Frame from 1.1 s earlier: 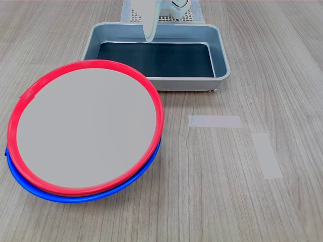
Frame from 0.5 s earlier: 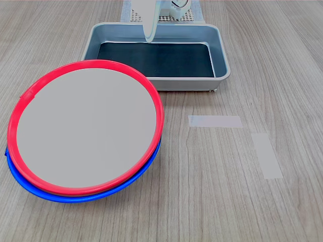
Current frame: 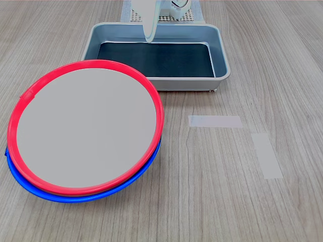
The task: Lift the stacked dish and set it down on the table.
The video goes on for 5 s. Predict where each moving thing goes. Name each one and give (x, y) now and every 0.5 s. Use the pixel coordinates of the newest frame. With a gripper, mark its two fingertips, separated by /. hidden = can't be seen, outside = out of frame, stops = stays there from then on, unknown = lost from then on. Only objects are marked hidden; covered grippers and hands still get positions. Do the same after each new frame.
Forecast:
red-rimmed dish: (86, 128) (86, 128) (86, 128) (85, 128) (81, 131) (78, 134) (167, 126) (256, 118) (252, 143) (246, 142) (246, 142)
white robot gripper: (148, 38)/(149, 42) (147, 36)/(148, 40) (125, 28)/(126, 33) (105, 53)/(107, 52) (95, 70)/(97, 68) (85, 87)/(88, 83) (151, 78)/(148, 73) (218, 69)/(207, 64) (218, 97)/(208, 93) (208, 104)/(197, 100) (174, 45)/(174, 45)

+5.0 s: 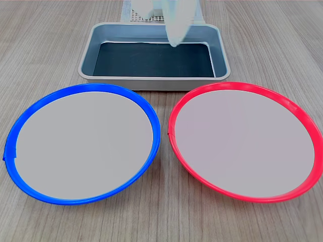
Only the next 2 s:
white robot gripper: (174, 45)/(174, 45) (164, 42)/(164, 44) (153, 39)/(153, 43) stops

